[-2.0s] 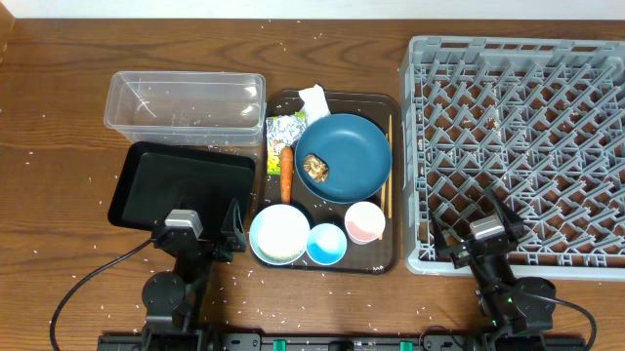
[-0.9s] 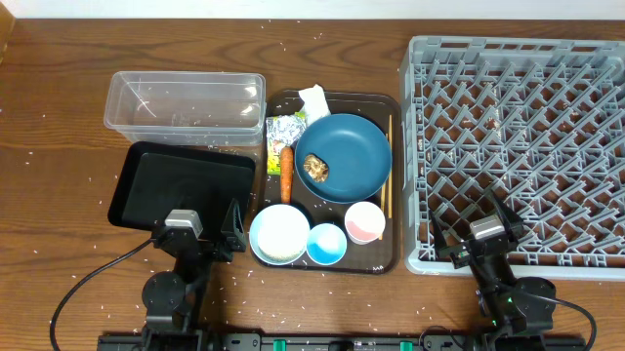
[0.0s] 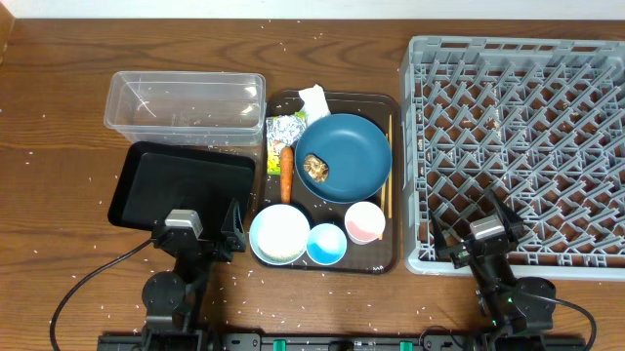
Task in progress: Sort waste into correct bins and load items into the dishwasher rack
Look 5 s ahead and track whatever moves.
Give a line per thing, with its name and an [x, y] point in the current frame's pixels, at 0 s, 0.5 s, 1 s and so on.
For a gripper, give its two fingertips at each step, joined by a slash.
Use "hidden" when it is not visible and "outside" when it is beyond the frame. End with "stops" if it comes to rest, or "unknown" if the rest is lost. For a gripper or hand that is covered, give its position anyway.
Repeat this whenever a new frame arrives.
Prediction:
robot's left gripper: [187, 200]/[235, 201] [187, 200]/[235, 201] [187, 200]/[235, 201] [188, 199]/[236, 201] [209, 193]/[255, 207] [193, 160]/[246, 164] [214, 159]/[262, 151] [264, 210]/[312, 218] [296, 222]/[319, 229] [309, 233]/[313, 235] [302, 238]/[303, 239]
robot's right gripper: [432, 212]/[485, 192] [432, 212]/[485, 192] [432, 212]/[485, 192] [430, 213]/[482, 192] [422, 222]/[472, 193] [440, 192]/[495, 169] [438, 173]/[490, 158] [482, 173]/[538, 193] [486, 177]/[542, 201] stops

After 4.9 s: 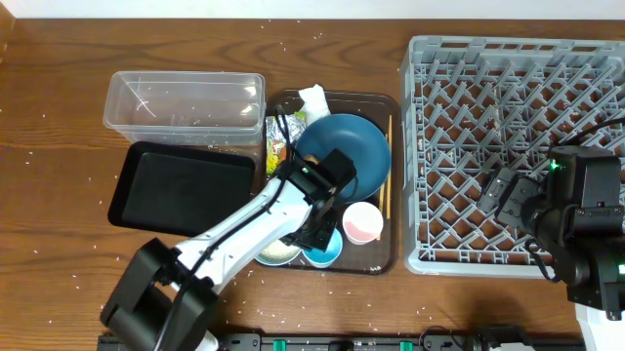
light blue cup: [322, 246] [318, 182] [366, 172] [430, 175] [494, 179] [559, 182] [560, 215] [557, 236] [552, 239] stops
robot's left gripper: [303, 243]/[304, 243] [300, 182]/[301, 182] [353, 171]/[354, 171] [355, 176]/[355, 176] [349, 169]/[360, 171] [348, 167]/[360, 170] [348, 167]/[360, 170] [348, 167]/[360, 170] [348, 167]/[360, 170] [316, 186]/[352, 190] [321, 200]/[348, 211]
robot's right gripper: [487, 180]/[543, 205] [472, 172]/[525, 191] [400, 185]/[426, 160] [373, 202]/[378, 178] [403, 201]/[418, 185] [547, 203]/[574, 217] [569, 228]/[593, 246] [555, 230]/[579, 248] [541, 222]/[583, 254] [527, 165]/[571, 189] [522, 169]/[563, 194]

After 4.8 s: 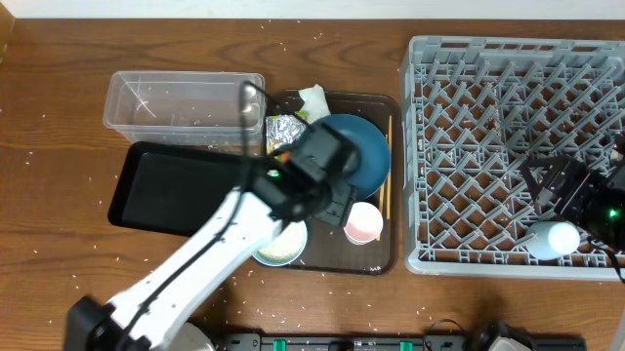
pink cup: [362, 223] [354, 199] [346, 174] [338, 149] [354, 170] [361, 181] [362, 179] [422, 183] [495, 189] [567, 200] [617, 232]
robot's left gripper: [316, 194]/[347, 205] [332, 210]/[348, 216] [343, 219]/[344, 220] [321, 148]/[322, 148] [340, 167]/[340, 167] [351, 178]/[351, 178] [352, 174]/[352, 174] [351, 172]/[353, 174] [339, 155]/[342, 159] stops
robot's right gripper: [525, 166]/[567, 190] [524, 174]/[567, 201] [526, 176]/[570, 203] [490, 176]/[526, 178] [414, 206]/[427, 166] [384, 217]/[389, 174] [369, 204]/[373, 170] [367, 199]/[372, 172] [442, 182]/[465, 178] [568, 203]/[591, 225] outside

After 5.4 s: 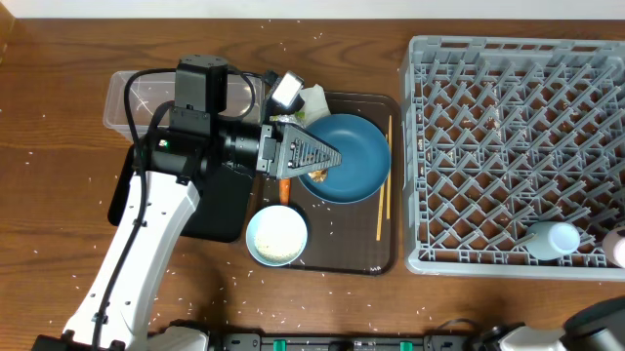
pink cup: [621, 247] [609, 246] [605, 248] stops
dark blue plate: [343, 158] [343, 158] [343, 158] [343, 158] [343, 160] [346, 172] [351, 187] [349, 188] [252, 162] [171, 148] [156, 155]
brown food scrap: [315, 168] [315, 168] [315, 168] [315, 168] [317, 169] [323, 174] [331, 188] [328, 193] [283, 175] hidden hidden
robot's left gripper: [337, 155]/[340, 159] [337, 156]/[340, 157] [333, 149]/[342, 151] [238, 167]/[288, 162] [282, 160]/[300, 161] [299, 172]/[305, 173] [307, 186]/[316, 187] [303, 185]/[304, 185] [188, 161]/[189, 161] [131, 163]/[132, 163] [136, 147]/[137, 148]
robot's right gripper: outside [620, 223]/outside outside [528, 151]/[564, 165] [524, 159]/[561, 174] [525, 163]/[562, 179] [525, 164]/[563, 181] [527, 168]/[566, 186] stops

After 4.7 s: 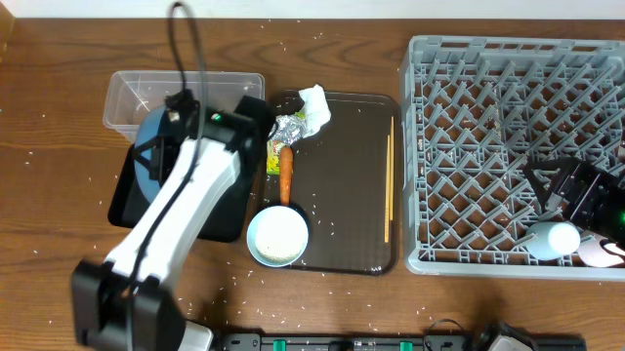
dark blue plate: [166, 156] [149, 154] [226, 123] [325, 132] [389, 147] [414, 144] [483, 137] [600, 108] hidden [621, 103] hidden
robot's left gripper: [138, 152]/[139, 152] [129, 140]/[130, 140] [156, 151]/[157, 150] [274, 128]/[275, 128] [326, 134]/[327, 134] [341, 128]/[342, 128] [317, 116]/[377, 144] [271, 113]/[338, 135] [260, 136]/[324, 159] [256, 146]/[319, 170] [256, 149]/[318, 173]
robot's right gripper: [528, 168]/[568, 186] [528, 168]/[569, 186] [525, 168]/[567, 184] [455, 180]/[485, 163] [450, 157]/[461, 150] [459, 137]/[465, 135] [520, 133]/[520, 133] outside outside outside outside

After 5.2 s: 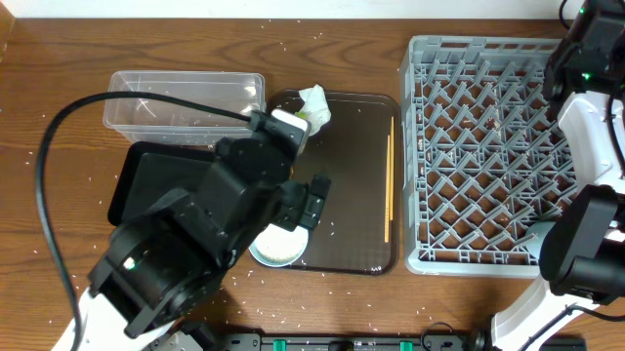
dark blue plate: hidden [617, 112] [542, 117] [528, 120] stops
light blue bowl of rice: [277, 235] [277, 235] [277, 235] [277, 235] [277, 235] [277, 235] [277, 235] [277, 238] [275, 237] [251, 197] [200, 172]
robot's left gripper: [260, 148]/[322, 173] [259, 150]/[321, 175] [212, 162]/[280, 186] [207, 163]/[276, 188] [214, 197]/[276, 208] [271, 212]/[314, 223] [292, 246]/[307, 252] [297, 259]/[301, 261] [300, 252]/[301, 253] [269, 190]/[270, 190] [201, 158]/[201, 158]
robot's right gripper: outside [606, 77]/outside [501, 111]/[550, 88] [469, 114]/[530, 105] [449, 145]/[509, 138] [478, 148]/[539, 161] [503, 144]/[561, 166] [502, 144]/[560, 166] [502, 144]/[559, 167] [501, 147]/[559, 169] [500, 152]/[557, 175]

